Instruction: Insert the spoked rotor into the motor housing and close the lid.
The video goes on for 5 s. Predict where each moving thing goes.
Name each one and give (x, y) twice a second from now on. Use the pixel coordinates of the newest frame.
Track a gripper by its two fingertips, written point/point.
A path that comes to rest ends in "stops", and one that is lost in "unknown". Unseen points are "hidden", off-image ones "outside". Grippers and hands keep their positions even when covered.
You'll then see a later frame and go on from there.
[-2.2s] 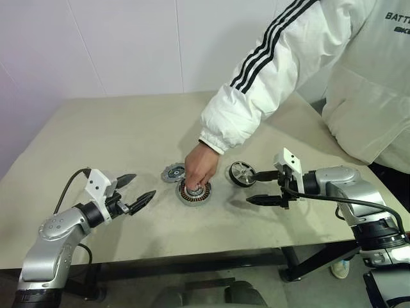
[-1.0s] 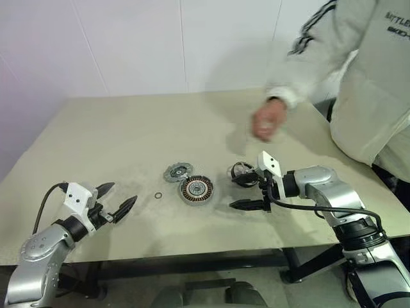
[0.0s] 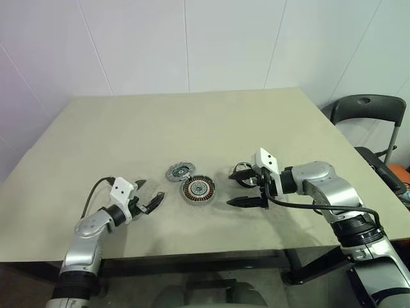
small metal ring: (160, 195) (160, 195) (160, 195) (158, 193) (156, 184) (181, 180) (193, 181) (198, 185) stops
left gripper: (147, 180)/(164, 193) (149, 184)/(166, 195) (153, 187)/(167, 196) (156, 190)/(159, 193) (154, 179)/(158, 184) (179, 175)/(182, 180) (191, 176)/(194, 181) (197, 181)/(200, 186) (201, 180)/(203, 190) (199, 167)/(204, 188) (160, 168)/(172, 187)
right gripper: (228, 177)/(226, 202) (228, 175)/(226, 201) (228, 174)/(225, 199) (227, 173)/(224, 198) (226, 173)/(223, 198) (227, 173)/(223, 197) (227, 172)/(223, 197) (227, 172)/(223, 197) (227, 172)/(223, 197) (222, 170)/(218, 194) (205, 174)/(202, 188)

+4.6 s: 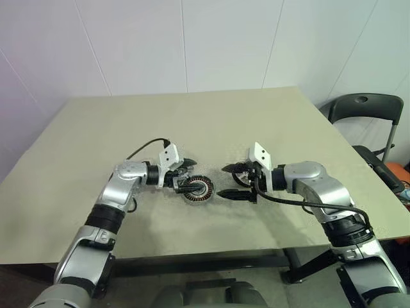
left gripper: (197, 163)/(204, 187) (151, 169)/(164, 187) (141, 175)/(158, 191) (138, 173)/(155, 189) (136, 172)/(154, 188) stops
right gripper: (221, 169)/(216, 193) (201, 175)/(199, 186) (202, 184)/(201, 186) (197, 185)/(196, 188) (193, 186)/(193, 189) (192, 186)/(192, 188) (194, 185)/(194, 188) (191, 181)/(191, 183) (188, 184)/(188, 186) (187, 179)/(187, 181) (199, 172)/(199, 174)

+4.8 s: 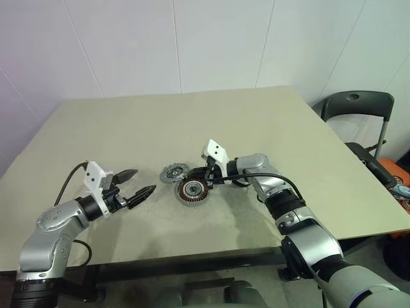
spoked rotor: (241, 174) (242, 174) (242, 174) (239, 174) (236, 173) (233, 171) (228, 169) (208, 167) (196, 179) (188, 182) (188, 184)
right gripper: (187, 173)/(186, 175) (217, 171)/(217, 173) (240, 169)/(242, 172) (238, 169)/(245, 176) (236, 169)/(249, 179) (232, 171)/(240, 179) (225, 174)/(229, 178) (206, 173)/(210, 178) (193, 186)/(198, 188) (185, 187)/(190, 191) (184, 189)/(188, 193)

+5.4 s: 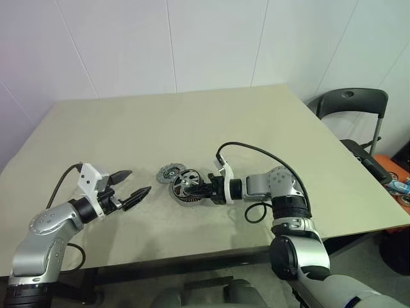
spoked rotor: (188, 185) (190, 186) (190, 187) (191, 188) (191, 189) (191, 189) (191, 189) (191, 189) (191, 190) (190, 192) (185, 198)
motor housing with copper coils: (190, 191) (190, 191) (190, 191) (190, 191) (190, 191) (190, 191) (190, 191) (190, 191) (190, 192) (190, 194) (185, 200)
gray round lid: (171, 173) (172, 173) (172, 173) (172, 173) (172, 173) (172, 173) (172, 173) (172, 173) (174, 173) (179, 173) (183, 176)
right gripper: (183, 189)/(188, 193) (179, 184)/(194, 194) (182, 184)/(193, 193) (184, 186)/(190, 192) (186, 189)/(188, 192) (191, 173)/(193, 176) (190, 167)/(207, 191) (195, 179)/(217, 194) (196, 185)/(212, 197) (195, 188)/(209, 200) (187, 190)/(195, 208)

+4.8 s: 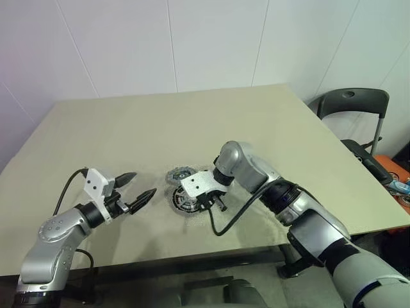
gray round lid: (181, 176) (184, 175) hidden hidden (183, 175) (183, 175) (193, 174) (205, 176) (211, 182) (212, 184) (213, 184)
right gripper: (190, 190)/(201, 206) (182, 191)/(187, 211) (183, 183)/(194, 206) (183, 182)/(202, 201) (186, 184)/(211, 198) (192, 192)/(214, 199) (193, 193)/(209, 200) (189, 190)/(201, 202) (185, 190)/(192, 205) (179, 185)/(183, 207) (188, 182)/(190, 194)

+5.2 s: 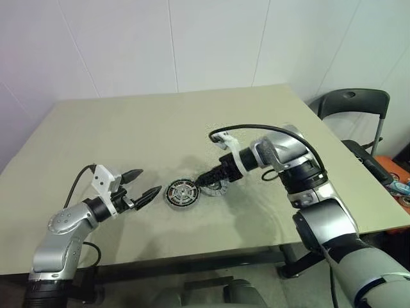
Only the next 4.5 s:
gray round lid: (213, 184) (210, 183) (210, 182) (210, 183) (207, 181) (203, 176) (201, 172) (197, 167) (194, 166) (199, 171)
left gripper: (143, 170)/(162, 186) (145, 172)/(163, 188) (144, 179)/(161, 194) (143, 182)/(161, 198) (143, 180)/(161, 197) (143, 179)/(161, 196) (143, 178)/(160, 195) (143, 177)/(160, 194) (142, 176)/(160, 192) (142, 173)/(160, 190)
right gripper: (195, 183)/(197, 185) (204, 189)/(211, 192) (208, 191)/(222, 196) (207, 190)/(221, 197) (203, 182)/(217, 193) (200, 170)/(214, 184) (197, 161)/(210, 177) (194, 155)/(205, 171) (186, 164)/(197, 178) (177, 169)/(192, 182)

